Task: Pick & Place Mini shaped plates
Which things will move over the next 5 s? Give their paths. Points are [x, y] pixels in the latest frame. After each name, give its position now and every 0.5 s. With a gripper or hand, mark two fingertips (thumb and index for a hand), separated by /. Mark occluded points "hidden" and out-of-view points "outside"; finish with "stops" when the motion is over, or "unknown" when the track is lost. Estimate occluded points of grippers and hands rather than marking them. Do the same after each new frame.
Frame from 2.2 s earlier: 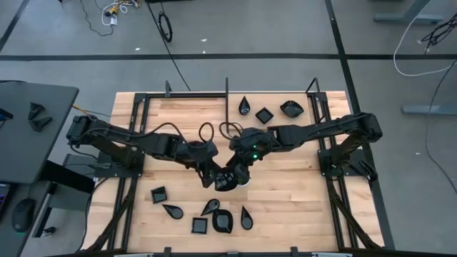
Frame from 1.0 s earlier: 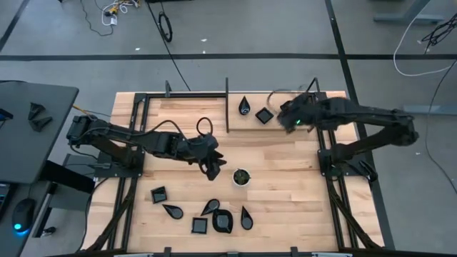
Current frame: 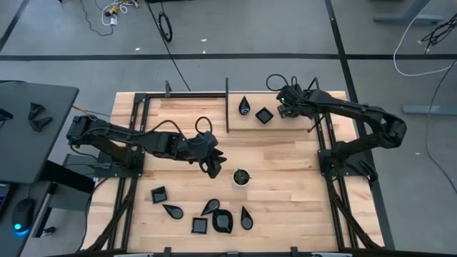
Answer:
robot's left gripper: [223, 154]/[226, 159] [223, 154]/[226, 159] [223, 153]/[226, 159] [223, 151]/[227, 157] [224, 149]/[227, 154] [224, 149]/[227, 154] [222, 149]/[226, 154] [193, 175]/[197, 180] [168, 222]/[174, 223] [170, 209]/[175, 210] [171, 211]/[175, 212]
robot's right gripper: [297, 102]/[297, 102] [295, 102]/[296, 102] [293, 102]/[295, 102] [285, 119]/[287, 117] [294, 117]/[294, 117] [291, 112]/[292, 112] [259, 131]/[259, 131] [247, 165]/[247, 165] [246, 160]/[246, 160] stops

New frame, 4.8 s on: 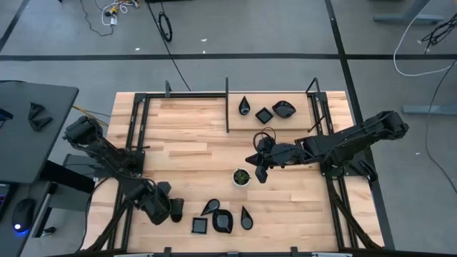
black teardrop plate: [175, 212] [176, 212] [178, 212] [182, 206] [204, 169] [227, 133] [244, 103] [245, 104] [251, 112] stops
robot's left gripper: [171, 211]/[176, 212] [173, 209]/[176, 209] [175, 208]/[177, 209] [177, 210]/[177, 210] [213, 166]/[213, 166] [252, 105]/[252, 105] [249, 97]/[249, 97] [251, 104]/[252, 104] stops
robot's right gripper: [246, 160]/[246, 160] [246, 160]/[246, 160] [246, 160]/[246, 160] [250, 156]/[250, 156] [274, 131]/[274, 131] [284, 135]/[284, 135] [282, 124]/[282, 124] [269, 102]/[270, 101] [257, 106]/[260, 103] [257, 112]/[259, 108] [255, 115]/[259, 110]

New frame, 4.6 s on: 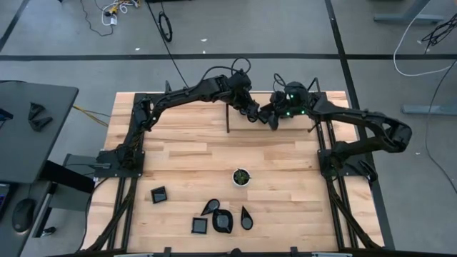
black teardrop plate: [251, 112] [252, 112] [253, 111] [245, 106] stops
robot's left gripper: [251, 108]/[251, 108] [251, 108]/[252, 108] [253, 109]/[253, 109] [253, 105]/[257, 107] [235, 70]/[241, 73] [225, 63]/[231, 67] [225, 64]/[231, 68] [224, 65]/[230, 69] [224, 66]/[230, 70] [221, 70]/[227, 74] [221, 71]/[227, 75]
robot's right gripper: [258, 115]/[260, 110] [255, 113]/[258, 108] [258, 108]/[258, 108] [260, 104]/[260, 103] [254, 94]/[254, 94] [248, 100]/[248, 100] [247, 102]/[248, 101] [250, 108]/[251, 107] [249, 103]/[249, 103] [245, 106]/[248, 103] [243, 109]/[246, 106]

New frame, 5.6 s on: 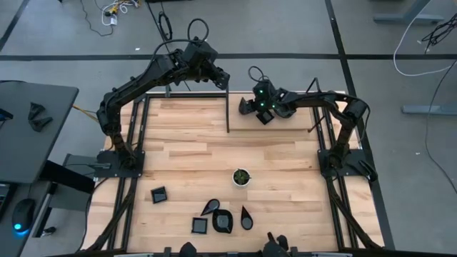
robot's left gripper: [219, 71]/[225, 74] [219, 71]/[225, 74] [217, 75]/[223, 79] [198, 116]/[203, 123] [186, 164]/[191, 169] [199, 193]/[203, 198] [198, 201]/[202, 205] [189, 211]/[194, 215] [189, 210]/[192, 215] stops
robot's right gripper: [245, 106]/[247, 106] [246, 105]/[248, 104] [251, 100]/[256, 97] [261, 109]/[265, 104] [253, 133]/[256, 128] [254, 182]/[255, 179] [232, 215]/[232, 214] [226, 218]/[228, 211] [225, 214]/[228, 209] stops

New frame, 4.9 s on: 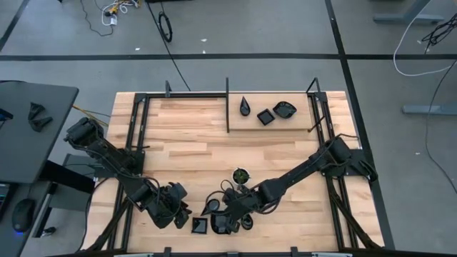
black leaf-shaped plate: [221, 222] [250, 183] [278, 128] [285, 108] stops
human hand: outside outside [319, 255]/[316, 250] [321, 250]/[316, 242] [324, 243]/[316, 231] [325, 246]/[316, 232] outside outside outside outside outside
robot's left gripper: [188, 207]/[191, 213] [191, 203]/[195, 209] [204, 183]/[208, 188] [210, 143]/[215, 145] [210, 132]/[215, 134] [210, 131]/[215, 134] [202, 142]/[207, 145] [192, 162]/[196, 166] [188, 181]/[192, 187] [185, 190]/[188, 195] [185, 189]/[189, 195]
robot's right gripper: [225, 212]/[225, 212] [249, 183]/[249, 183] [282, 112]/[282, 112] [282, 99]/[282, 99] [282, 100]/[282, 99] [275, 102]/[277, 98] [251, 119]/[252, 117] [246, 163]/[246, 163] [251, 214]/[252, 213] [243, 219]/[247, 214] [246, 217]/[247, 216]

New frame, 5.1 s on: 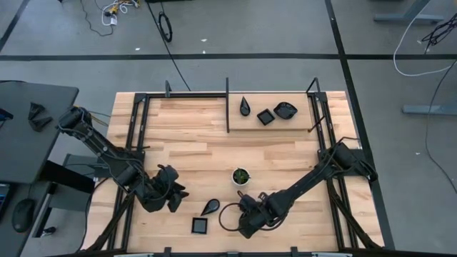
black teardrop plate: hidden hidden hidden [246, 218] [248, 161] [249, 104] [248, 104] [248, 104] [247, 106] stops
robot's left gripper: [185, 189]/[189, 195] [186, 186]/[190, 192] [186, 186]/[190, 192] [186, 186]/[190, 192] [193, 170]/[197, 176] [202, 148]/[206, 152] [201, 133]/[207, 135] [199, 125]/[204, 127] stops
robot's right gripper: [247, 217]/[247, 217] [252, 217]/[253, 217] [247, 219]/[251, 217] [250, 217]/[250, 217] [256, 173]/[256, 173] [250, 108]/[250, 108] [249, 103]/[249, 103] [248, 102]/[248, 102] [248, 105]/[249, 104] [248, 101]/[250, 100] [251, 109]/[251, 109]

